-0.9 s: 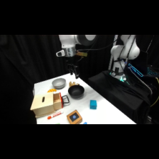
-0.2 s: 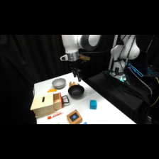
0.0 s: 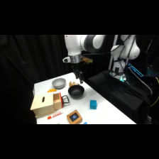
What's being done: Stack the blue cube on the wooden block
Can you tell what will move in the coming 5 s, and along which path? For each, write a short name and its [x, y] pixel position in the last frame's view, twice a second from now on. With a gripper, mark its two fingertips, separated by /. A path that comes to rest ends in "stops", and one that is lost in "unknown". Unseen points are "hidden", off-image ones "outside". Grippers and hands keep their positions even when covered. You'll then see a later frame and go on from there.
blue cube: [93, 105] [93, 105] [93, 105] [93, 105] [93, 105] [93, 105] [93, 105] [93, 104] [94, 104] [94, 102] [90, 100]
gripper: [77, 78]/[82, 83] [83, 83]/[87, 90] [88, 88]/[92, 95] [91, 92]/[94, 100] [90, 95]/[92, 103] [91, 99]/[93, 108] [93, 99]/[95, 108] [92, 101]/[94, 108] [93, 103]/[94, 108] [94, 100]/[96, 105] [89, 98]/[92, 102]

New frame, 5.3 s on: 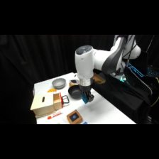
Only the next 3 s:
blue cube: [86, 98] [80, 101] [77, 107] [74, 112] [74, 115] stops
gripper: [85, 97]/[88, 101] [79, 99]/[82, 104] [75, 105]/[78, 109] [73, 110]/[76, 115] [73, 113]/[76, 118] [72, 110]/[77, 119] [71, 105]/[78, 115]

